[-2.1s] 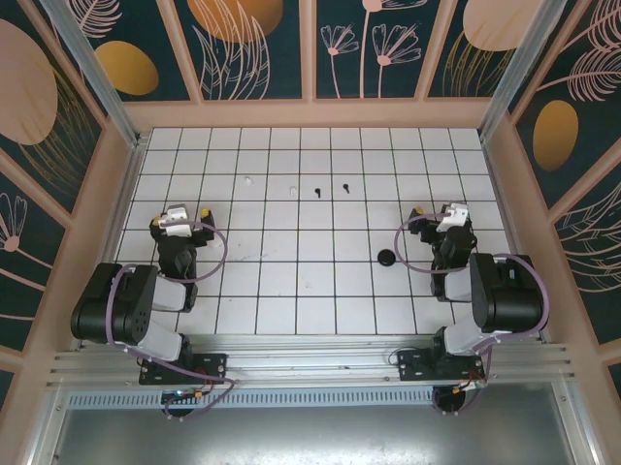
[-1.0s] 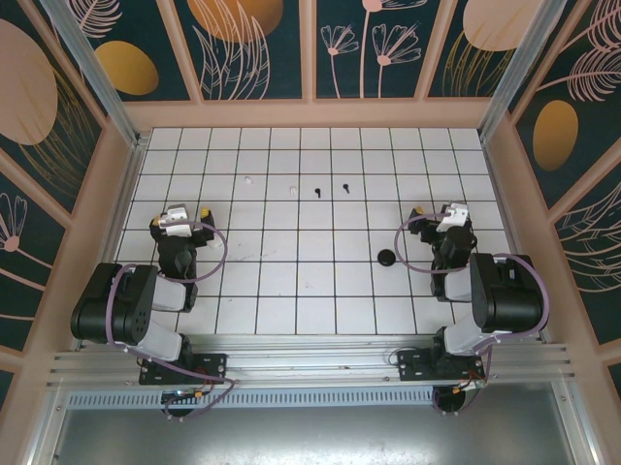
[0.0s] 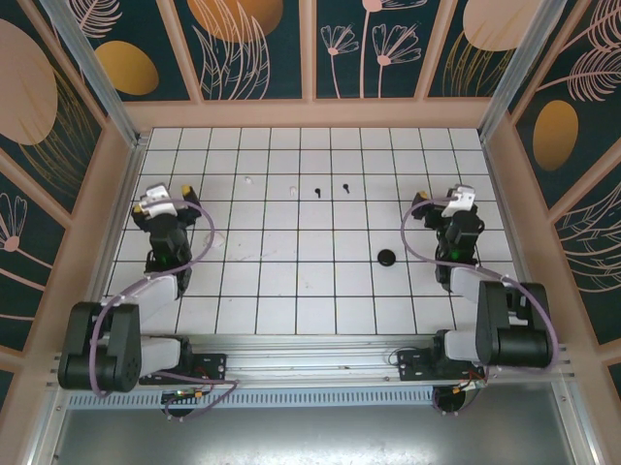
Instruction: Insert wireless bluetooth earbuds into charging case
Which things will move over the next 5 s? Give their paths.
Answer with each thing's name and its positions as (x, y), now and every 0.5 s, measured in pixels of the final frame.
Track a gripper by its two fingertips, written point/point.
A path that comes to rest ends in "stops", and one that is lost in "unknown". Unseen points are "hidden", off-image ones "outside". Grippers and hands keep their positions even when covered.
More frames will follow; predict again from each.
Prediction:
white earbud charging case: (214, 239) (214, 239) (214, 239) hidden hidden hidden (271, 208) (289, 211) (294, 213) (305, 205) (318, 196)
robot's left gripper: (145, 201)/(180, 188) (163, 206)/(193, 190) (190, 236)/(206, 223) (207, 247)/(224, 234) (209, 245)/(221, 237) (219, 230)/(230, 224) (265, 208)/(275, 210) (291, 213)/(298, 220) (293, 213)/(301, 220) (291, 204)/(306, 218) (283, 200)/(301, 216)
robot's right gripper: (429, 187)/(460, 196) (399, 177)/(425, 189) (339, 196)/(366, 205) (320, 200)/(349, 207) (323, 200)/(352, 207) (335, 189)/(362, 201) (328, 178)/(349, 191) (296, 195)/(312, 203) (291, 207)/(298, 210) (302, 198)/(305, 199) (325, 185)/(328, 184)

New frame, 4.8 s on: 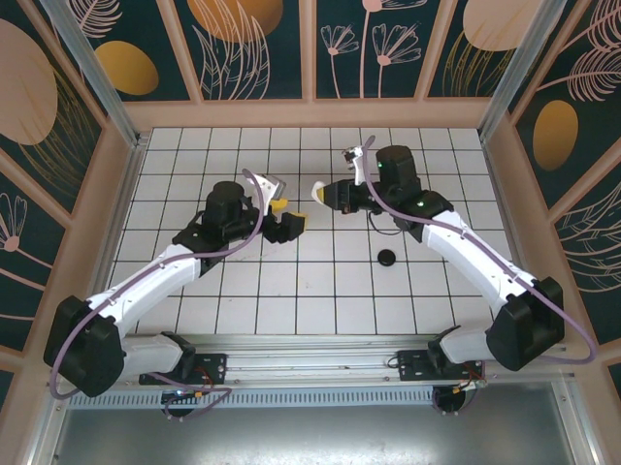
white earbud charging case: (319, 193) (315, 202) (311, 211) (310, 211) stops
robot's left gripper: (287, 201)/(307, 215) (296, 201)/(304, 220) (307, 204)/(309, 216) (309, 206)/(310, 213) (308, 205)/(309, 208) stops
robot's right gripper: (319, 185)/(322, 185) (319, 195)/(322, 193) (312, 207)/(313, 204) (310, 206)/(311, 204) (311, 203)/(313, 198) (317, 198)/(320, 190) (305, 201)/(308, 195) stops

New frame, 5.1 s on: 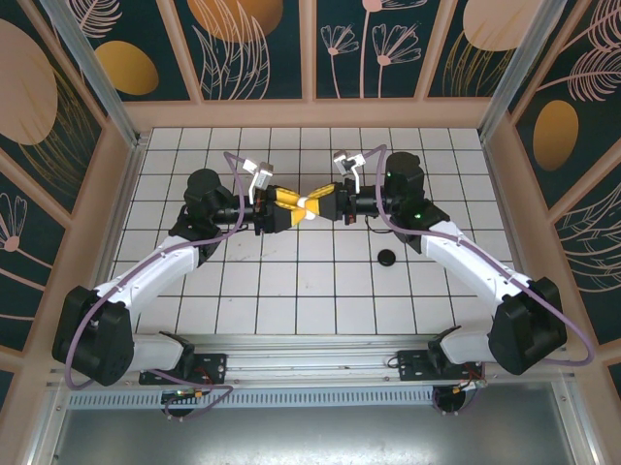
white earbud charging case: (307, 208) (307, 208) (307, 207) (305, 207) (303, 208) (293, 207) (280, 205) (265, 207) (257, 209) stops
robot's left gripper: (305, 200)/(306, 210) (305, 202)/(306, 211) (306, 204)/(306, 211) (305, 207)/(306, 210) (300, 210)/(301, 213) (295, 208)/(297, 211) (279, 208)/(281, 210) (260, 207)/(263, 209) (254, 211)/(256, 213) stops
robot's right gripper: (308, 198)/(308, 196) (308, 197)/(308, 195) (308, 197)/(308, 195) (306, 195)/(308, 191) (307, 184)/(312, 181) (309, 182)/(315, 180) (317, 165)/(327, 167) (270, 149)/(280, 151) (244, 165)/(252, 166) (239, 165)/(247, 166) (237, 166)/(247, 168)

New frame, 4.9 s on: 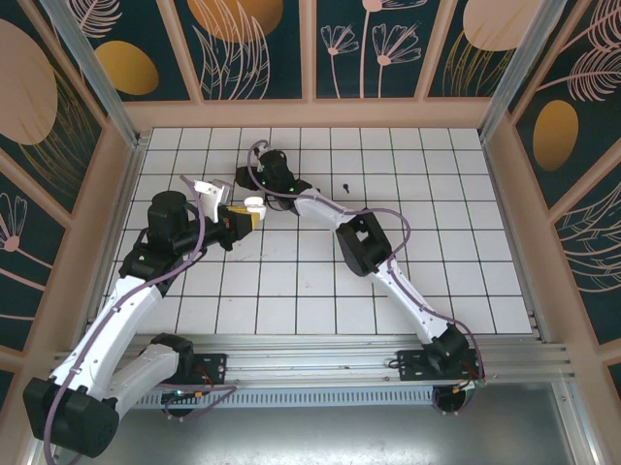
robot's right gripper: (237, 165)/(247, 166) (237, 170)/(243, 171) (234, 180)/(238, 180) (232, 189)/(238, 189) (232, 182)/(242, 183) (230, 179)/(241, 179) (228, 188)/(231, 188) (235, 214)/(238, 213) (276, 239)/(280, 239) (302, 234)/(309, 236) (286, 249)/(294, 249)

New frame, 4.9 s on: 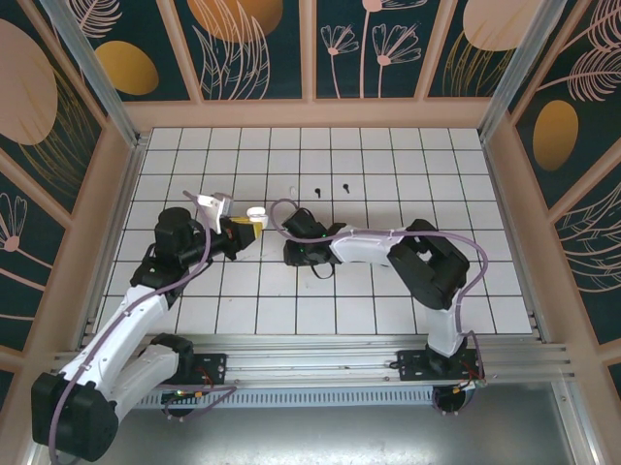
white earbud charging case: (257, 218) (256, 220) (256, 221) (257, 221) (261, 221) (274, 224) stops
white earbud: hidden hidden hidden hidden (347, 248) hidden hidden hidden (329, 249) (326, 250) (320, 251)
robot's left gripper: (255, 221)/(257, 222) (252, 222)/(255, 223) (254, 223)/(256, 224) (254, 224)/(257, 225) (258, 222)/(260, 223) (273, 228)/(275, 228) stops
robot's right gripper: (286, 249)/(295, 250) (286, 245)/(290, 246) (316, 240)/(319, 240) (325, 239)/(338, 240) (346, 224)/(353, 228) (346, 237)/(352, 240) (343, 235)/(349, 238) (329, 238)/(334, 240) (325, 233)/(329, 235) (320, 233)/(325, 235) (309, 235)/(317, 237)

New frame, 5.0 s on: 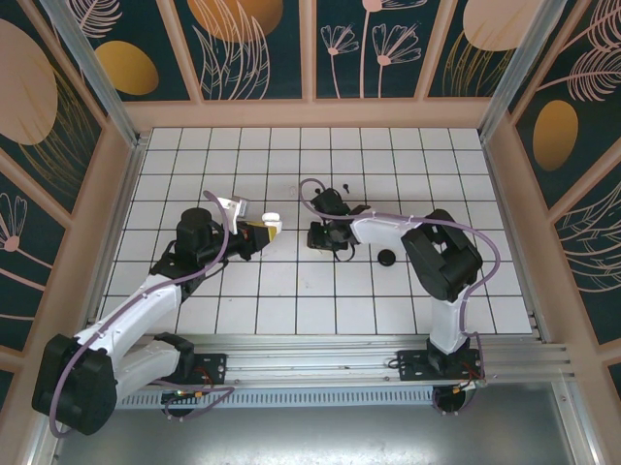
white earbud: (320, 251) hidden (341, 248) (342, 248) hidden (343, 248) hidden hidden hidden hidden hidden
robot's right gripper: (309, 235)/(317, 237) (310, 239)/(316, 241) (319, 229)/(322, 230) (352, 220)/(354, 220) (355, 236)/(364, 238) (338, 216)/(348, 222) (344, 240)/(349, 245) (341, 241)/(346, 246) (341, 242)/(346, 247) (342, 237)/(346, 241) (345, 228)/(350, 233)

